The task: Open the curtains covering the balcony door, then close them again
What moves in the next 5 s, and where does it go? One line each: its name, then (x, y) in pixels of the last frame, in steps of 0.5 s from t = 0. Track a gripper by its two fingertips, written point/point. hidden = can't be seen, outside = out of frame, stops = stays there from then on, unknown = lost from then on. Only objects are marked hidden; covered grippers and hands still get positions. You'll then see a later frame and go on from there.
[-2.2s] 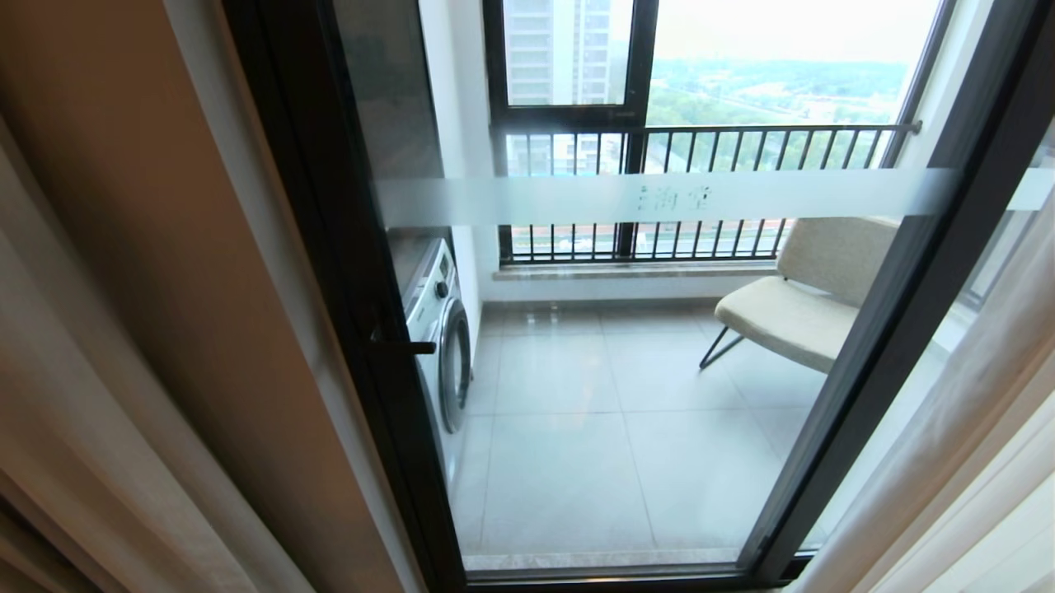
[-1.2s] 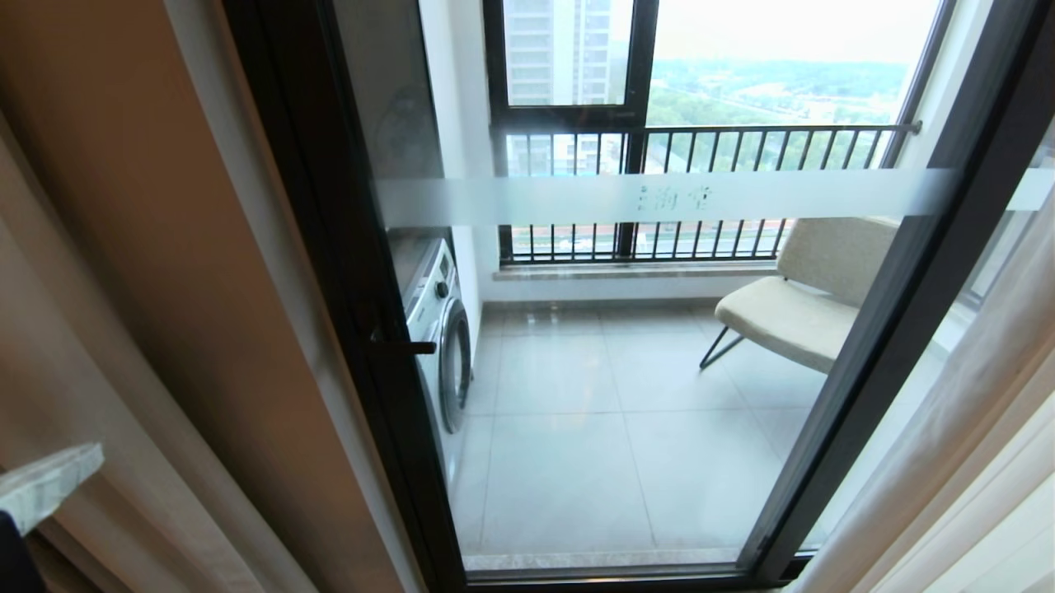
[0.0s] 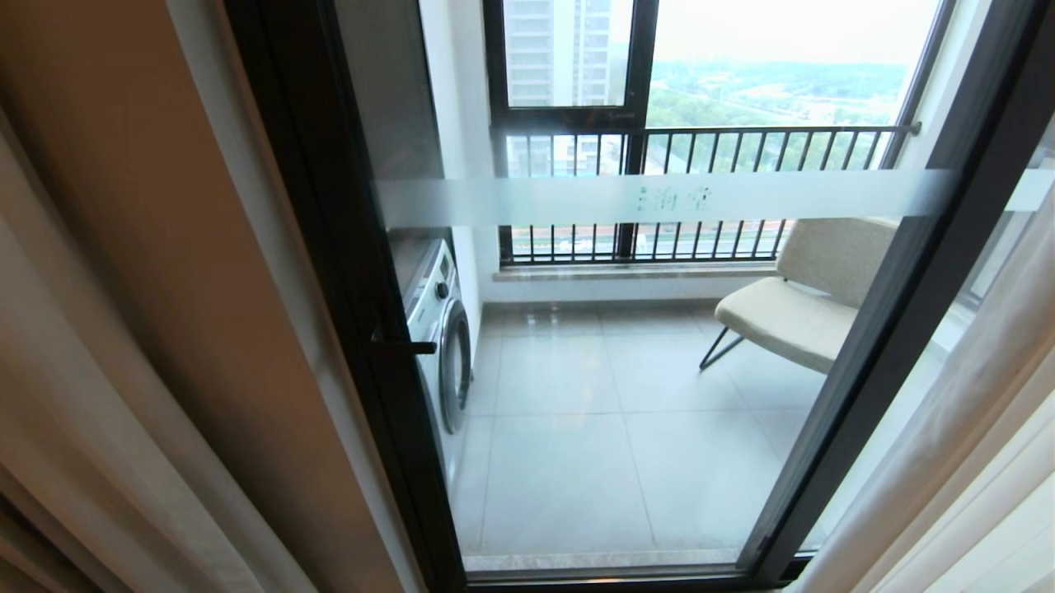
beige sheer curtain: (102, 420) (102, 420) (102, 420) (94, 440) (82, 476) (72, 508) (65, 524) (59, 537) stops
beige sheer curtain: (973, 469) (973, 469) (973, 469) (961, 439) (941, 387) (921, 346) (904, 335) (890, 326) stops

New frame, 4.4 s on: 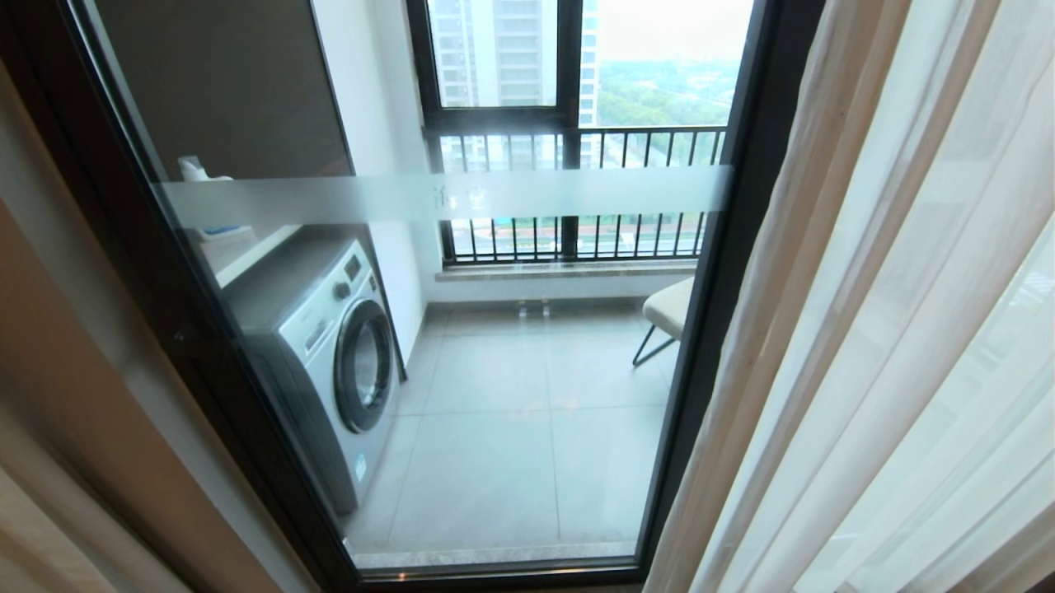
right gripper: outside outside outside outside outside outside (1023, 339)/(1048, 308) (932, 214)/(991, 183) (858, 147)/(924, 124) (823, 119)/(892, 114) (798, 103)/(868, 109)

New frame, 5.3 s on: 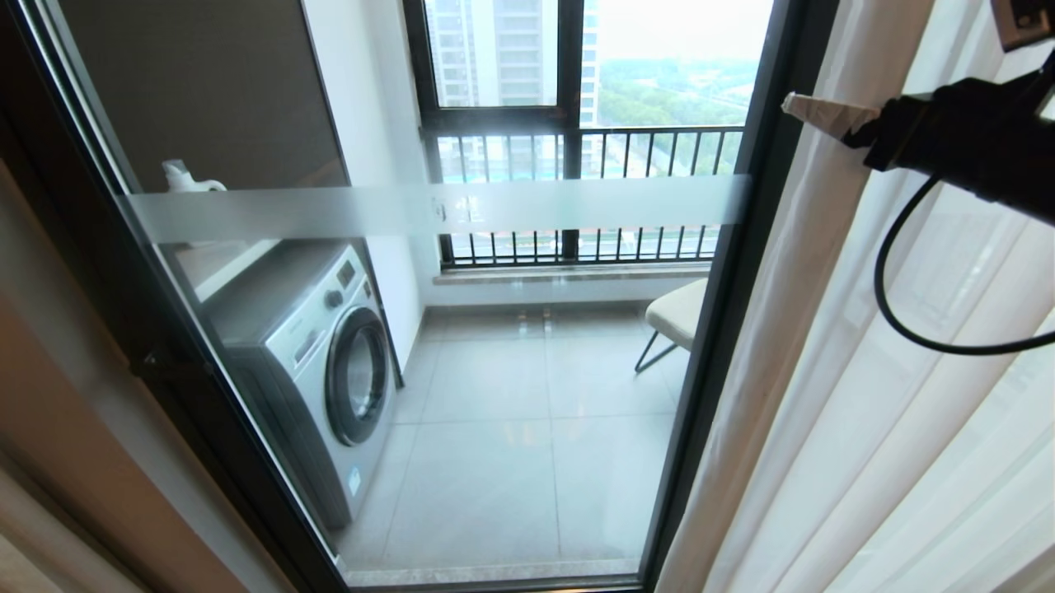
beige sheer curtain: (46, 547) (46, 547) (46, 547) (46, 547) (46, 547) (46, 547) (46, 547) (46, 547) (44, 550) (36, 560) (25, 570)
beige sheer curtain: (897, 326) (895, 326) (898, 327) (909, 329) (914, 329) (920, 329) (920, 329) (921, 329) (916, 329) (910, 333) (902, 332)
right gripper: (785, 102)/(855, 109) (806, 100)/(851, 103) (855, 85)/(868, 88) (898, 69)/(906, 68) (917, 74)/(925, 71) (935, 77)/(943, 74) (935, 78)/(943, 75) (934, 86)/(943, 83) (937, 95)/(945, 92) (951, 94)/(959, 91) (955, 96)/(963, 93)

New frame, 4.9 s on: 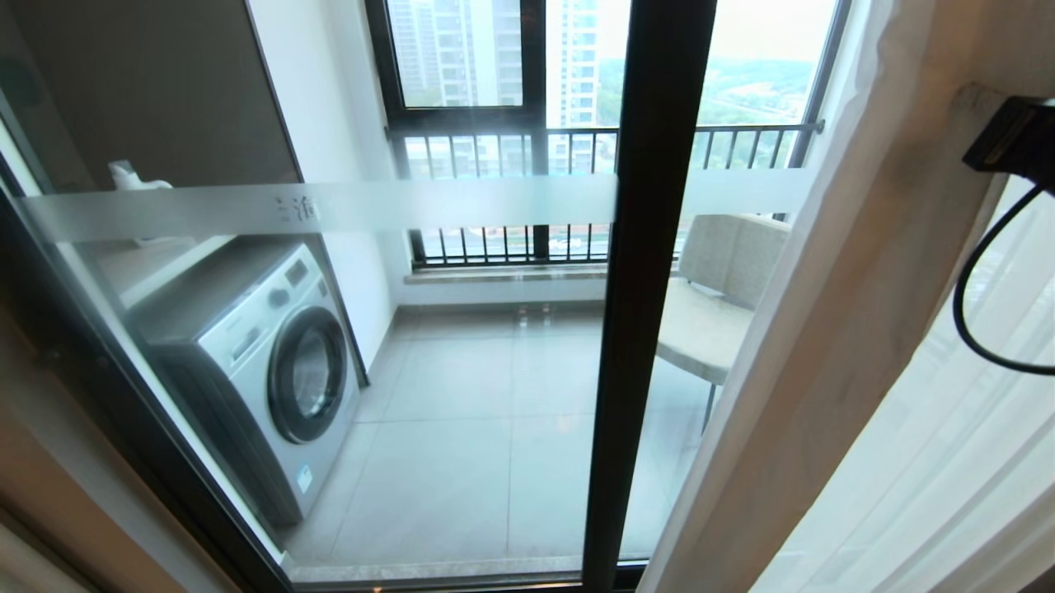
beige sheer curtain: (903, 333) (898, 330) (885, 324) (876, 315) (886, 313) (897, 315) (900, 318) stops
right gripper: (958, 96)/(966, 92) (947, 98)/(955, 95) (937, 97)/(946, 94) (952, 97)/(961, 94) (985, 98)/(993, 95) (1016, 101)/(1024, 98) outside outside (1050, 102)/(1053, 99) outside outside

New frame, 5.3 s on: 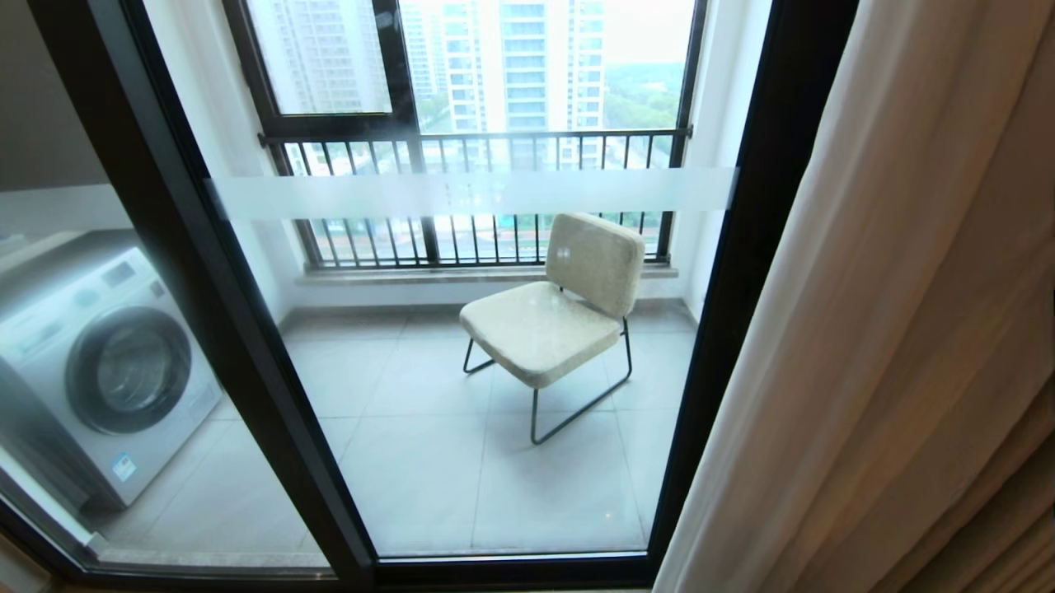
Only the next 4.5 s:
beige sheer curtain: (907, 324) (931, 346) (956, 371) (962, 373) (934, 338) stops
right gripper: outside outside outside outside outside outside (1014, 102)/(1053, 105) (1012, 101)/(1053, 107) (1022, 137)/(1053, 144) outside

